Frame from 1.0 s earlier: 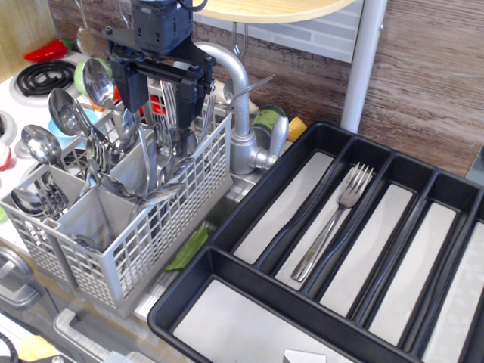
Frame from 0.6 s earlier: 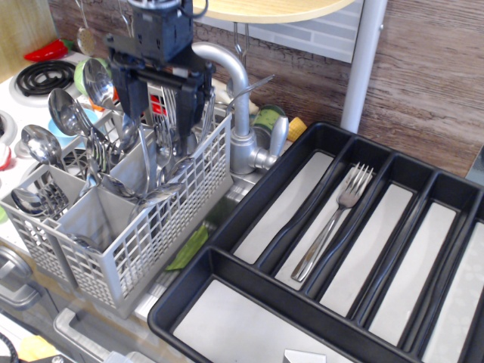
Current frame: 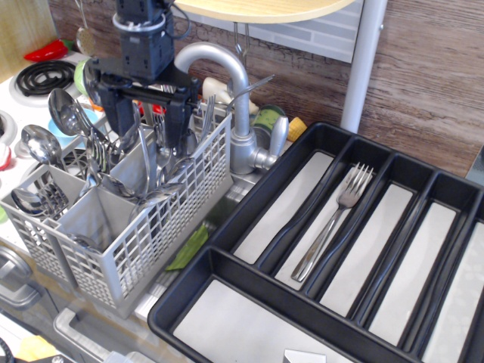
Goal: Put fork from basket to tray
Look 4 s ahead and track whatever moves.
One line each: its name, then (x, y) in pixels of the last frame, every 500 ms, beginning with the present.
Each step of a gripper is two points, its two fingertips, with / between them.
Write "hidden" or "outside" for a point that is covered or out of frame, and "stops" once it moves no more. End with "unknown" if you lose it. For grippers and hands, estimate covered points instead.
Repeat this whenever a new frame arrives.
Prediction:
silver fork: (138, 203) (138, 203) (132, 196) (140, 113) (218, 85) (271, 93) (304, 150) (307, 172) (309, 190)
black robot gripper: (123, 135)/(173, 147) (133, 155)/(155, 161) (147, 145)/(155, 147) (171, 44)/(180, 45) outside outside (312, 74)/(321, 71) (317, 106)/(326, 103) (317, 131)/(325, 129)

